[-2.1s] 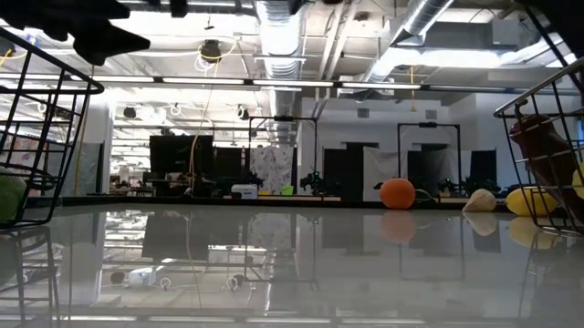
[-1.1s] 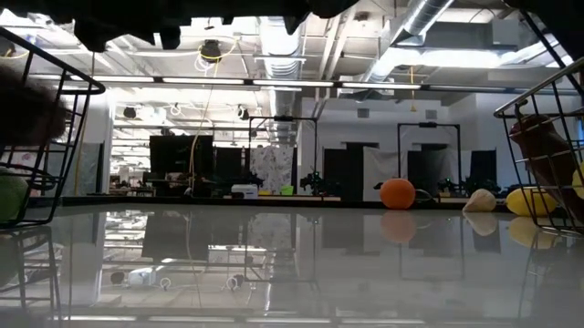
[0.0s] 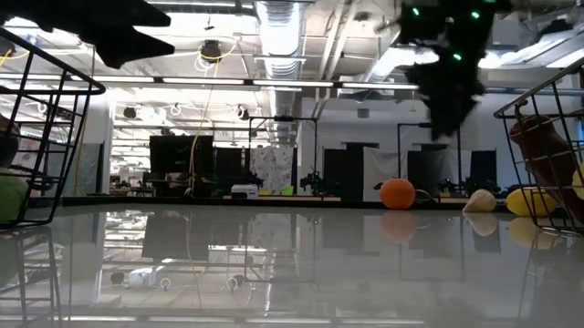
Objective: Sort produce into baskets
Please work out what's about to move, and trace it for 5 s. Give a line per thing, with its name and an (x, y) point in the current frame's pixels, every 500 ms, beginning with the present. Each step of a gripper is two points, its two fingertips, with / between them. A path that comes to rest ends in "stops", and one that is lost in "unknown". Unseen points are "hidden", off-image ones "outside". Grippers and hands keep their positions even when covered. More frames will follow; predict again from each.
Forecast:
yellow lemon: (531, 201) (531, 201) (531, 201) (487, 186) (443, 171) (358, 135) (212, 68) (66, 0) (24, 60) (11, 109) hidden
robot's left gripper: (174, 48)/(171, 23) (197, 70)/(195, 49) (199, 71)/(197, 50) (199, 72)/(197, 52) (200, 69)/(193, 47) (200, 67)/(190, 42) (198, 26)/outside outside outside outside outside
robot's right gripper: (430, 142)/(446, 136) (505, 184)/(519, 172) (531, 196)/(530, 182) (543, 203)/(539, 190) (495, 199)/(496, 191) (360, 116)/(366, 126) (226, 7)/(230, 37) outside (38, 6)/(69, 53) (98, 14)/(121, 59) (150, 45)/(167, 80)

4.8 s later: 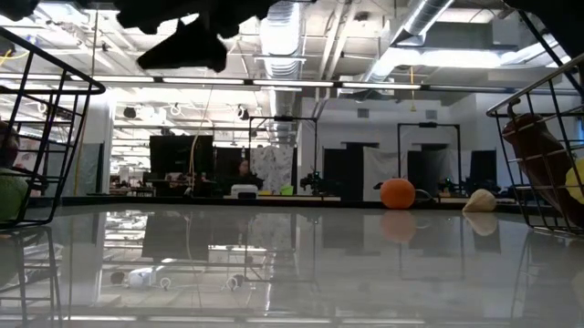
white garlic bulb: (481, 201) (481, 201) (481, 201) (481, 201) (481, 201) (481, 201) (469, 197) (440, 185) (399, 177) (315, 185) (231, 193)
robot's left gripper: outside (201, 4)/outside (201, 16)/outside (199, 37)/(197, 16) (201, 46)/(203, 30) (204, 48)/(206, 35) (204, 48)/(206, 34) (204, 47)/(206, 33) (204, 44)/(207, 29) (204, 53)/(204, 40) (196, 128)/(195, 128)
robot's right gripper: (125, 25)/(145, 67) (225, 102)/(235, 114) (332, 163)/(344, 148) (425, 173)/(445, 161) (466, 188)/(482, 175) (465, 199)/(485, 187) (460, 197)/(483, 185) (470, 210)/(488, 194) (423, 192)/(440, 186) (386, 136)/(404, 139) (314, 134)/(328, 147)

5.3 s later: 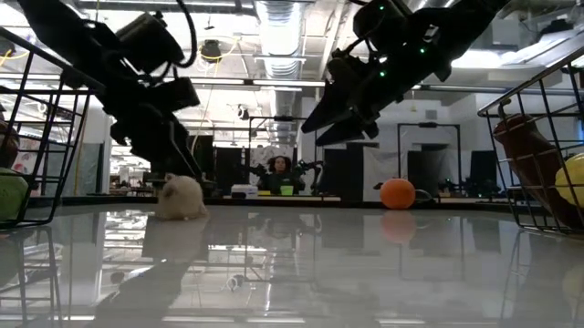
white garlic bulb: (181, 198) (216, 198) (232, 191) (237, 178) (241, 165) (281, 91) (369, 38) (480, 15) (557, 98) hidden hidden
long yellow vegetable: (573, 180) (573, 180) (573, 180) (573, 180) (573, 180) (573, 180) (573, 180) (573, 180) (572, 184) (571, 200) (570, 205)
robot's left gripper: (200, 177)/(193, 179) (225, 167)/(208, 162) (246, 177)/(223, 180) (253, 211)/(223, 227) (257, 170)/(247, 176) (290, 81)/(285, 78) (384, 31)/(382, 17) outside (579, 7)/outside (494, 75)/(512, 51) (394, 117)/(410, 106)
robot's right gripper: (301, 130)/(316, 144) (298, 124)/(313, 138) (292, 112)/(307, 130) (293, 114)/(308, 131) (293, 114)/(307, 131) (317, 36)/(325, 62) outside/(353, 1) outside outside (375, 6)/(384, 31) (389, 107)/(407, 117)

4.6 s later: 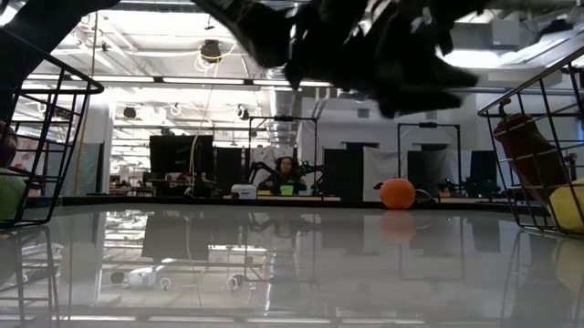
orange: (397, 194) (397, 194) (397, 194) (388, 193) (356, 192) (313, 190) (309, 190) (305, 187) (298, 171) (300, 140) (302, 118)
reddish-brown sweet potato: (537, 167) (537, 167) (527, 167) (510, 167) (506, 167) stops
long yellow vegetable: (570, 205) (570, 205) (566, 205) (558, 206) stops
robot's left gripper: (466, 96)/(480, 77) (386, 119)/(403, 111) (357, 127)/(371, 116) (348, 142)/(363, 133) (330, 148)/(345, 142) (298, 171)/(310, 173) (300, 182)/(302, 183) (297, 190)/(293, 195) (298, 191)/(291, 197) (308, 157)/(299, 158) (310, 137)/(302, 135)
robot's right gripper: (376, 26)/(388, 48) (395, 124)/(415, 131) (386, 161)/(408, 163) (383, 179)/(406, 180) (355, 179)/(372, 185) (358, 177)/(368, 176) (346, 213)/(355, 210) (321, 203)/(328, 201) (311, 190)/(317, 191) (299, 121)/(304, 130) (301, 103)/(306, 115)

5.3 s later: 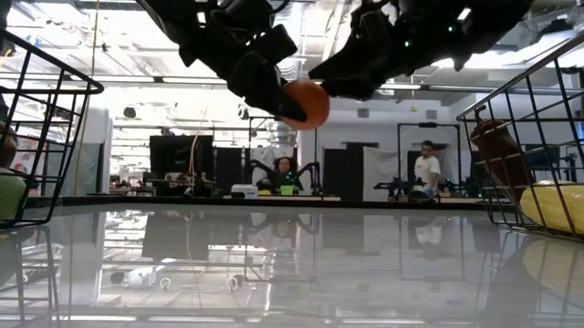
orange: (304, 105) (294, 77) (217, 0) hidden (4, 51) (0, 75) hidden hidden hidden hidden hidden
robot's left gripper: (313, 124)/(306, 121) (306, 100)/(296, 92) (243, 11)/outside (52, 24)/outside outside (45, 44)/outside (165, 2)/outside (180, 24)/outside (157, 30)/outside (145, 26)/outside (149, 43)/(113, 6)
robot's right gripper: (308, 76)/(312, 92) (328, 24)/(330, 45) (333, 43)/(338, 61) (335, 47)/(341, 66) (333, 39)/(339, 60) (341, 41)/(347, 62) (358, 51)/(363, 72) (405, 35)/(404, 60) (432, 35)/(430, 59) (450, 38)/(451, 60) (450, 58)/(452, 77)

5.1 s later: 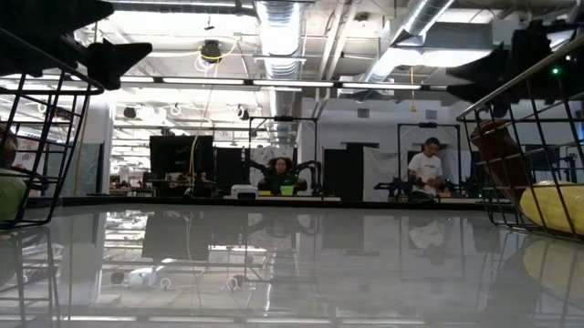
robot's left gripper: (150, 47)/(113, 11) (153, 52)/(124, 22) (154, 77)/(128, 55) stops
robot's right gripper: (447, 69)/(448, 87) (446, 73)/(448, 92) (443, 91)/(447, 108) (443, 101)/(447, 118) stops

